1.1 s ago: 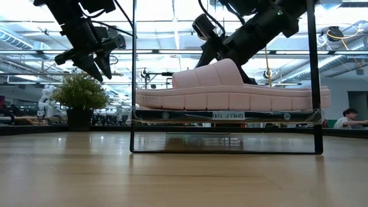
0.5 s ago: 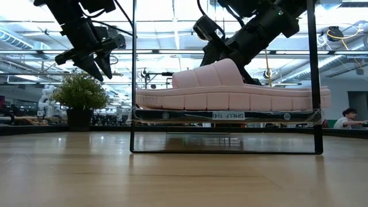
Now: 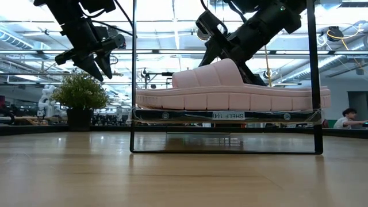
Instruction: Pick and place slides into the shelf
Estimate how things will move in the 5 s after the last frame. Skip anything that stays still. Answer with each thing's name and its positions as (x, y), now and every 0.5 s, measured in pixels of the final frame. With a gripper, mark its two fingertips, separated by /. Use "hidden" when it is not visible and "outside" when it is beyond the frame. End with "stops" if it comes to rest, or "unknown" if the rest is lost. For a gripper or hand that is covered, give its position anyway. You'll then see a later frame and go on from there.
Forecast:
robot's left gripper: (105, 81)/(112, 79) (105, 80)/(112, 79) (105, 80)/(112, 79) (103, 75)/(110, 73) (89, 33)/(92, 26) (60, 8)/outside (79, 25)/(72, 14) (87, 44)/(80, 35) (82, 44)/(73, 34) (80, 58)/(70, 49) (68, 29)/(53, 19)
robot's right gripper: (195, 76)/(202, 86) (199, 77)/(207, 86) (199, 74)/(207, 84) (225, 55)/(233, 63) (252, 19)/(255, 27) (281, 20)/(282, 26) (285, 20)/(282, 29) (287, 29)/(284, 37) (293, 34)/(288, 43) (296, 42)/(290, 50) (296, 38)/(289, 47)

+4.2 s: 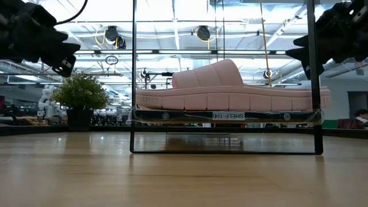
robot's left gripper: (78, 46)/(67, 37) (81, 53)/(71, 44) (66, 28)/(51, 19) (67, 32)/(52, 24) stops
robot's right gripper: (296, 36)/(290, 45) (296, 40)/(289, 49) (296, 34)/(289, 43) (296, 37)/(289, 45) (300, 43)/(292, 50) stops

